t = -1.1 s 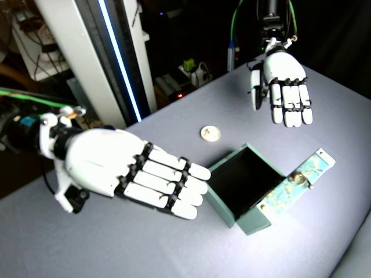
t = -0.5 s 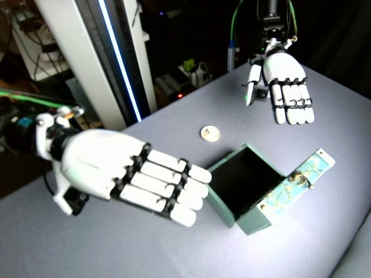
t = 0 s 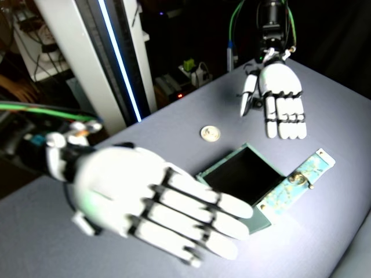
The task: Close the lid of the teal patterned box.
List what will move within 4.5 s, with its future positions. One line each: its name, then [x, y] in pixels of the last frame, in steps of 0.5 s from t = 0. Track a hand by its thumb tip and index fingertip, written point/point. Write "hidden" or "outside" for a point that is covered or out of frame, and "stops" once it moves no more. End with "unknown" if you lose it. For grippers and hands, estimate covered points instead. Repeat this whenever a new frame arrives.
teal patterned box lid: [287, 192] [287, 192] [287, 192] [288, 193] [277, 180] [268, 178] [259, 175] [249, 173] stops
left robot hand: [200, 185]/[251, 213] [239, 193]/[301, 223] [261, 193]/[325, 227] [265, 189]/[307, 224] [251, 166]/[294, 188] [237, 156]/[277, 180] [222, 145]/[260, 172] [208, 135]/[243, 164] [174, 121]/[215, 134] [139, 107]/[187, 104]
right robot hand: [242, 115]/[271, 137] [239, 122]/[269, 145] [238, 128]/[266, 153] [237, 129]/[263, 155] [237, 129]/[264, 155] [235, 125]/[259, 149] [233, 121]/[254, 143] [231, 117]/[249, 137] [238, 98]/[265, 107] [244, 80]/[281, 77]

